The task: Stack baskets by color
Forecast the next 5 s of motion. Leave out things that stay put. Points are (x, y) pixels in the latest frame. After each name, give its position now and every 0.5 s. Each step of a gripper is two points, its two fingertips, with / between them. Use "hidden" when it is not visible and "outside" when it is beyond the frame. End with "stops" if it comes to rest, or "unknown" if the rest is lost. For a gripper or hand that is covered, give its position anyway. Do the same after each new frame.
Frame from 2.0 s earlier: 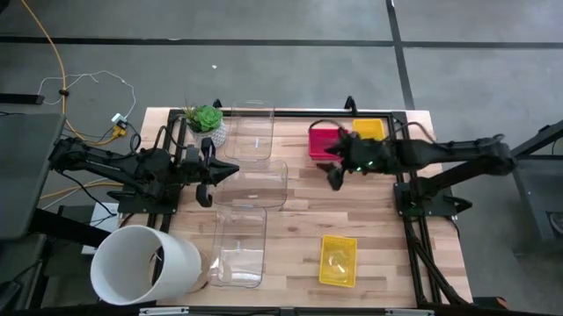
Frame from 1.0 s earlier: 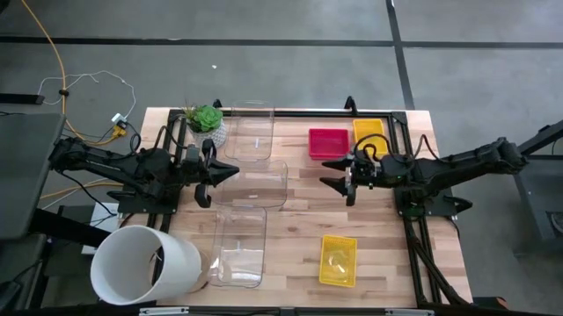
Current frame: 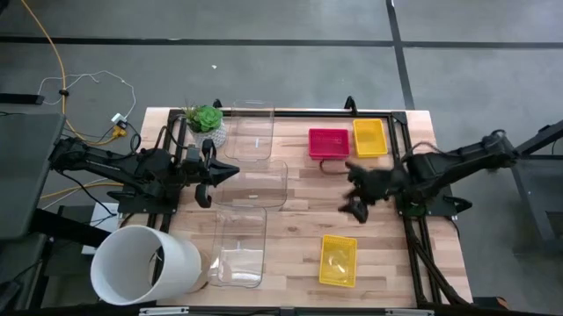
yellow plastic basket: (338, 261) (338, 261) (338, 261) (343, 259) (328, 229) (308, 193) (309, 188) (310, 189) (329, 131) (373, 124) (369, 130)
robot's right gripper: (339, 209)/(343, 198) (350, 252)/(363, 247) (344, 258)/(358, 254) (352, 253)/(353, 253) (340, 215)/(340, 215) (308, 171)/(308, 171) (312, 171)/(312, 171) (313, 172)/(313, 172) (337, 119)/(337, 119) (385, 116)/(385, 116) (381, 122)/(381, 122)

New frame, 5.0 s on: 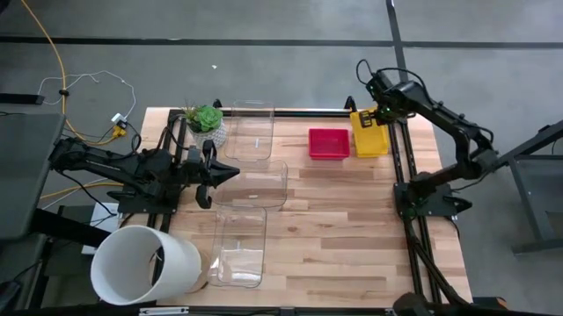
yellow plastic basket: (369, 130) (366, 137) stops
robot's left gripper: (239, 171)/(239, 171) (239, 171)/(239, 171) (239, 171)/(239, 171) (239, 171)/(239, 171) (239, 171)/(239, 171) (239, 169)/(239, 169) (240, 170)/(240, 170) (240, 171)/(240, 171) (248, 181)/(248, 182) (250, 198)/(250, 208) (252, 202)/(252, 213)
robot's right gripper: (381, 122)/(381, 122) (376, 129)/(376, 129) (375, 130)/(375, 130) (373, 129)/(384, 126) (346, 131)/(354, 128) (334, 152)/(335, 144) (333, 159)/(334, 150) stops

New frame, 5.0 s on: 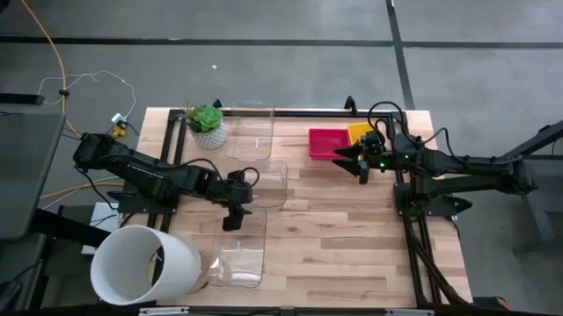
robot's left gripper: (252, 202)/(252, 213) (249, 184)/(251, 195) (236, 174)/(240, 184) (245, 202)/(244, 213) (247, 207)/(247, 213) (246, 207)/(246, 207) (246, 205)/(246, 210) (246, 205)/(245, 215) (248, 209)/(248, 210) (248, 206)/(248, 206) (246, 199)/(246, 199)

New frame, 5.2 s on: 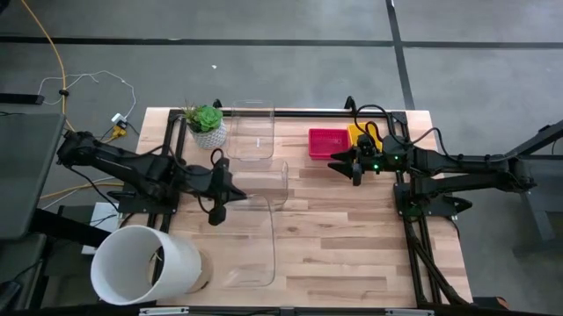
clear plastic bin: (245, 241) (250, 230) (253, 206) (252, 185) (252, 165) (253, 164) (254, 169) (255, 173) (253, 178) (251, 187) (249, 189)
robot's left gripper: (246, 197)/(246, 197) (248, 188)/(248, 188) (232, 154)/(232, 154) (214, 142)/(214, 142) (212, 150)/(212, 150) (214, 158)/(214, 158) (214, 160)/(214, 160) (216, 166)/(216, 166) (214, 167)/(214, 167) (212, 175)/(212, 175) (211, 174)/(214, 174)

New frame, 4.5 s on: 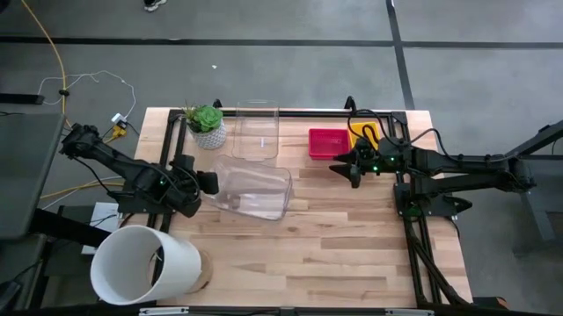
robot's left gripper: (212, 175)/(212, 175) (211, 174)/(214, 174) (206, 161)/(215, 163) (229, 135)/(235, 146) (244, 125)/(246, 135) (248, 147)/(247, 160) (248, 148)/(248, 161) (248, 130)/(254, 138) (228, 134)/(237, 139) (227, 140)/(240, 144) (228, 144)/(240, 146)
robot's right gripper: (329, 168)/(333, 159) (329, 166)/(333, 158) (329, 165)/(332, 158) (330, 151)/(330, 143) (327, 140)/(328, 131) (316, 158)/(315, 145) stops

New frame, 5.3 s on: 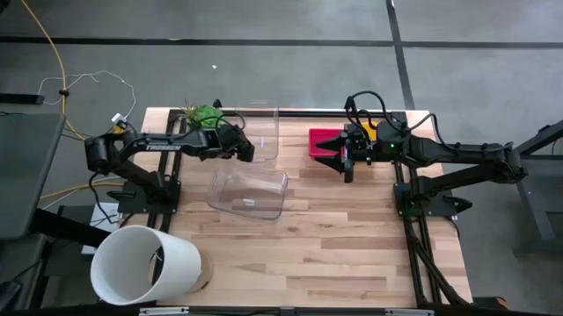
clear plastic bin: (257, 132) (264, 139) (274, 122) (258, 144) (242, 166) (231, 184) (229, 195) (226, 202) (226, 203) (238, 197) (238, 193)
robot's left gripper: (232, 148)/(243, 150) (240, 146)/(241, 147) (246, 126)/(246, 126) (242, 94)/(242, 94) (229, 132)/(229, 132) (212, 158)/(212, 158) (224, 167)/(224, 167) (219, 168)/(219, 168) (226, 172)/(226, 172) (227, 166)/(227, 166) (227, 164)/(227, 164)

